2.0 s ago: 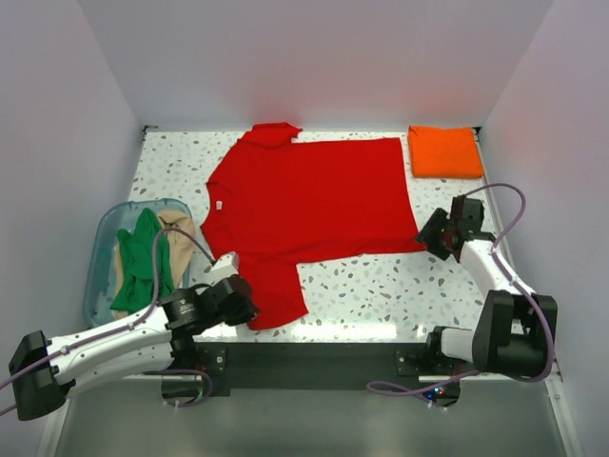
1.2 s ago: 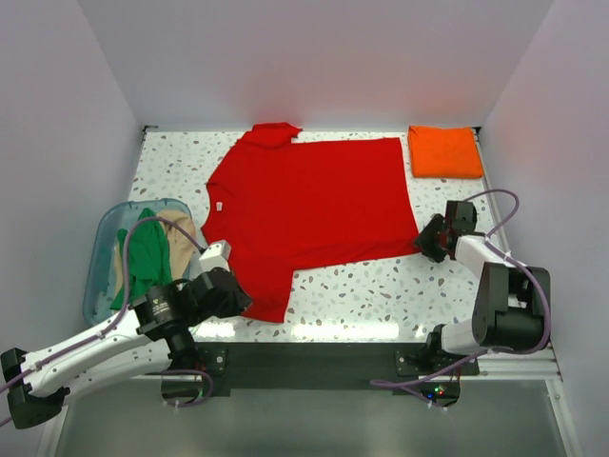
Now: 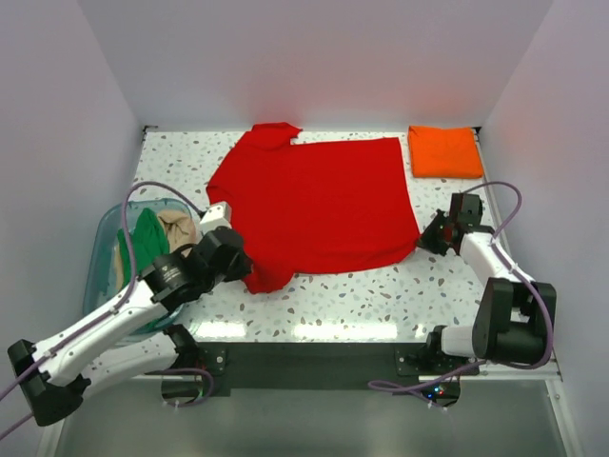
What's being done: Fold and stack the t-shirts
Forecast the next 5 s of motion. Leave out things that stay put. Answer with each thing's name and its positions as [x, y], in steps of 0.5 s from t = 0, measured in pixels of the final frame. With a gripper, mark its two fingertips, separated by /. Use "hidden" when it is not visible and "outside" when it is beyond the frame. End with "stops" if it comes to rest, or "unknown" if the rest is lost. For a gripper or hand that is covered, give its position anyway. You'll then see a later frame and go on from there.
red t-shirt: [307, 205] [308, 199] [309, 194] [309, 191] stops
robot's left gripper: [250, 261]/[250, 261] [250, 227]/[250, 227] [246, 199]/[246, 199] [236, 188]/[236, 188] [230, 186]/[230, 186] [228, 187]/[228, 187] [229, 185]/[229, 185] [234, 177]/[234, 177] [241, 168]/[241, 168] stops
robot's right gripper: [416, 243]/[416, 243] [410, 229]/[410, 230] [406, 214]/[406, 215] [404, 204]/[404, 204] [404, 202]/[404, 203] stops

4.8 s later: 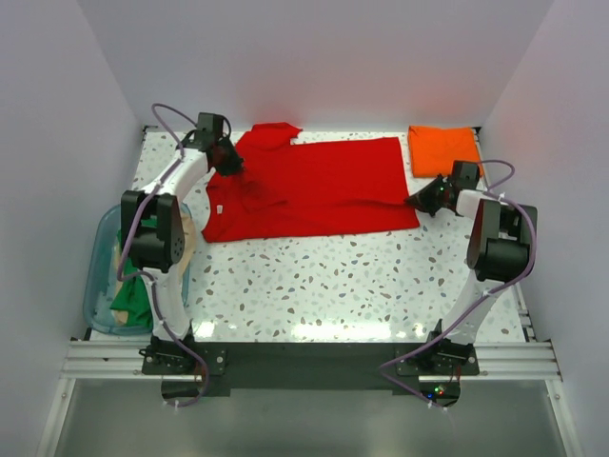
robot's left gripper: [243, 169]/[243, 169] [235, 180]/[235, 180] [230, 179]/[230, 179] [227, 179]/[227, 179] [220, 182]/[234, 171] [207, 212]/[223, 198] [210, 246]/[221, 236] [209, 243]/[220, 234] [211, 239]/[216, 235] [213, 230]/[213, 230] [209, 238]/[209, 238]
robot's right gripper: [406, 200]/[407, 201] [408, 199]/[408, 199] [409, 200]/[409, 200] [409, 198]/[410, 199] [407, 179]/[416, 194] [410, 215]/[419, 226] [411, 220]/[418, 230] [409, 225]/[415, 233] [409, 221]/[415, 230] [414, 221]/[414, 221] [430, 228]/[430, 228]

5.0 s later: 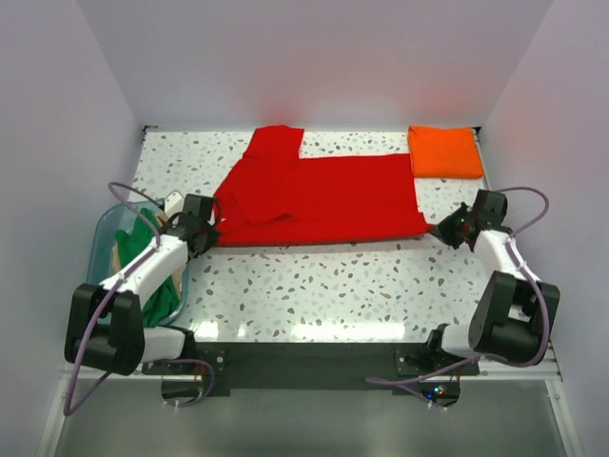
red t-shirt: [314, 196] [313, 216] [311, 225] stops
robot's left gripper: [209, 240]/[209, 240] [207, 261]/[207, 261] [198, 247]/[215, 233] [231, 168]/[250, 162] [249, 147]/[266, 146] [258, 145]/[268, 145] [266, 147]/[266, 147] [263, 136]/[263, 136] [264, 135]/[264, 135] [265, 135]/[265, 135] [264, 129]/[264, 129]
robot's right gripper: [431, 230]/[431, 230] [436, 252]/[437, 252] [426, 247]/[441, 262] [402, 192]/[417, 201] [399, 168]/[413, 176] [397, 169]/[411, 176] [398, 169]/[412, 176] [403, 177]/[415, 182] [408, 177]/[419, 182] [407, 177]/[413, 180] [411, 179]/[412, 180]

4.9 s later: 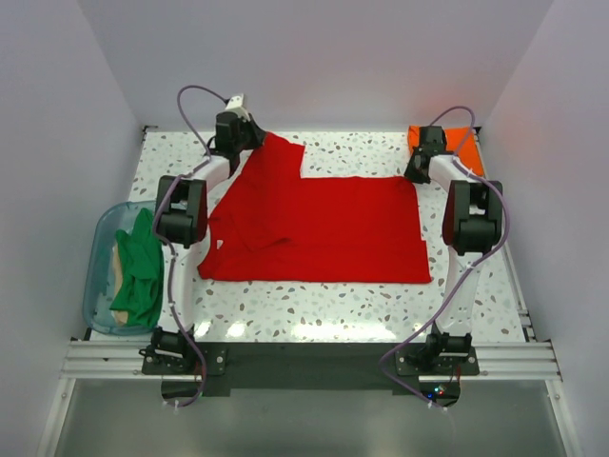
red t-shirt: [311, 224] [313, 224] [314, 226] [316, 234] [317, 241] stops
robot's left gripper: [265, 132]/[265, 132] [259, 127]/[259, 127] [251, 134]/[251, 134] [240, 162]/[240, 162] [236, 195]/[236, 195] [233, 207]/[233, 207] [231, 221]/[231, 221] [233, 229]/[233, 229] [239, 235]/[239, 235] [235, 253]/[242, 249] [240, 233]/[242, 232]
robot's right gripper: [411, 179]/[411, 180] [419, 184]/[419, 184] [424, 186]/[424, 186] [426, 201]/[426, 201] [429, 210]/[429, 210] [428, 222]/[429, 223] [429, 232]/[430, 233] [422, 225]/[432, 234] [409, 227]/[419, 235] [395, 229]/[405, 236] [381, 213]/[392, 218]

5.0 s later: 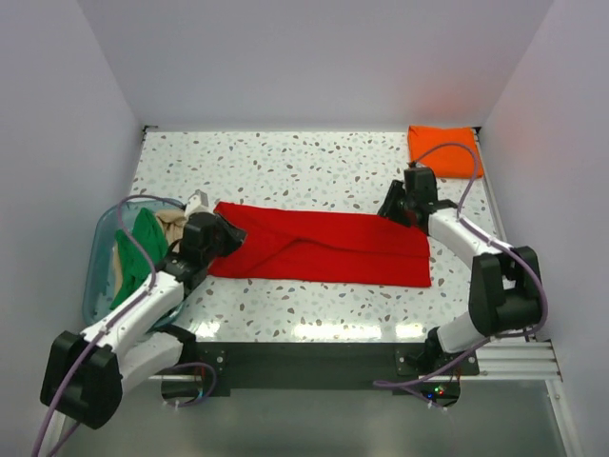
red t-shirt: [315, 245] [323, 242] [320, 225] [306, 217] [296, 215] [294, 215] [294, 215] [294, 215] [294, 215] [296, 217] [301, 228]
robot's left gripper: [242, 234]/[244, 232] [253, 240]/[253, 240] [253, 187]/[255, 186] [273, 158]/[289, 151] [283, 152]/[298, 146] [273, 137]/[289, 131] [245, 242]/[259, 236] [243, 286]/[255, 281] [250, 298]/[260, 294] [260, 298]/[260, 298] [268, 314]/[268, 314]
robot's right gripper: [380, 213]/[391, 217] [383, 228]/[395, 231] [364, 242]/[374, 249] [311, 266]/[321, 271] [293, 265]/[303, 270] [312, 257]/[326, 260] [328, 280]/[341, 280] [330, 296]/[343, 296] [330, 295]/[339, 296] [333, 297]/[334, 298] [348, 309]/[348, 309]

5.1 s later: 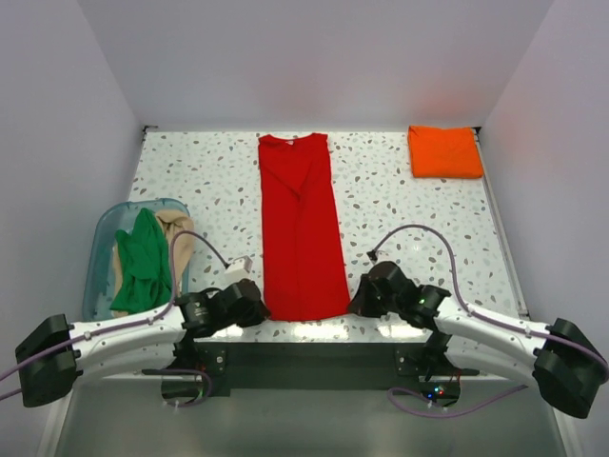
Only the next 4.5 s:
red t-shirt: [302, 229] [299, 210] [299, 199] [298, 193] stops
robot's left gripper: [269, 312]/[269, 312] [269, 260]/[269, 260] [268, 219]/[268, 219] [264, 198]/[264, 198] [265, 192]/[265, 192] [255, 191]/[269, 183] [286, 196]/[286, 196] [288, 226]/[288, 226] [287, 231]/[287, 231] [284, 236]/[284, 236]
robot's right gripper: [349, 309]/[349, 309] [330, 255]/[330, 255] [333, 218]/[333, 218] [332, 199]/[332, 199] [335, 192]/[335, 192] [331, 182]/[337, 185] [320, 190]/[325, 191] [297, 193]/[299, 194] [290, 188]/[297, 189] [301, 174]/[314, 175]

